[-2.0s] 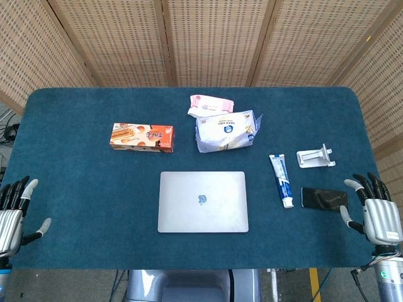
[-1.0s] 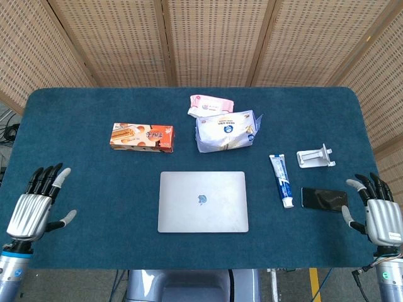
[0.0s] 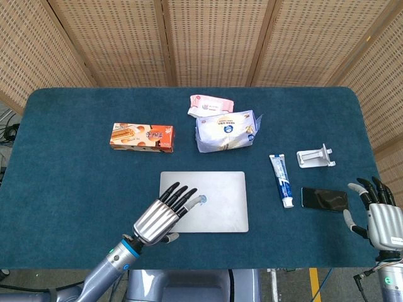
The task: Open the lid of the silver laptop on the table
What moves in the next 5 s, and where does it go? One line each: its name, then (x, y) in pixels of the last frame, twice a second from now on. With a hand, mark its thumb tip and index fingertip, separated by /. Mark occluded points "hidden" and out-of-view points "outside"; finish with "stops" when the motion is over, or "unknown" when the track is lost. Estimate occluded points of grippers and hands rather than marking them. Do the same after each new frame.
silver laptop: (203, 202) (203, 202) (203, 202) (203, 202) (203, 202) (204, 201) (204, 200) (205, 194) (206, 189) stops
left robot hand: (178, 235)/(202, 198) (195, 241)/(218, 208) (200, 239)/(222, 206) (204, 237)/(225, 204) (206, 235)/(226, 201) (208, 233)/(227, 198) (208, 232)/(228, 198) (212, 225)/(229, 197) (213, 213)/(234, 189) (211, 202)/(230, 176) (210, 190)/(228, 161)
right robot hand: (345, 211)/(349, 184) (349, 213)/(353, 187) (359, 216)/(364, 190) (367, 217)/(374, 191) (371, 218)/(378, 192) (372, 218)/(378, 193) (373, 219)/(380, 193) (372, 218)/(379, 193) (368, 216)/(373, 190) (345, 212)/(346, 186) (314, 212)/(310, 190)

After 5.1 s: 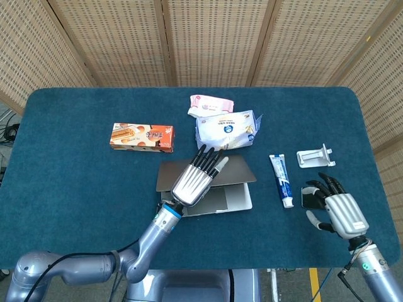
silver laptop: (205, 186) (205, 186) (205, 186) (205, 186) (205, 186) (204, 186) (204, 186) (203, 180) (202, 172) stops
left robot hand: (210, 187)/(227, 158) (210, 183)/(228, 153) (210, 180)/(229, 150) (209, 178)/(228, 148) (209, 177)/(227, 145) (206, 175)/(225, 142) (201, 164)/(218, 132) (191, 151)/(205, 118) (181, 139)/(190, 106) (175, 133)/(185, 99) (158, 142)/(167, 105)
right robot hand: (308, 212)/(302, 191) (278, 218)/(271, 198) (256, 224)/(248, 206) (243, 225)/(234, 209) (238, 225)/(228, 210) (237, 224)/(228, 210) (237, 224)/(228, 209) (238, 224)/(229, 209) (238, 223)/(229, 209) (240, 223)/(231, 208) (249, 215)/(241, 199)

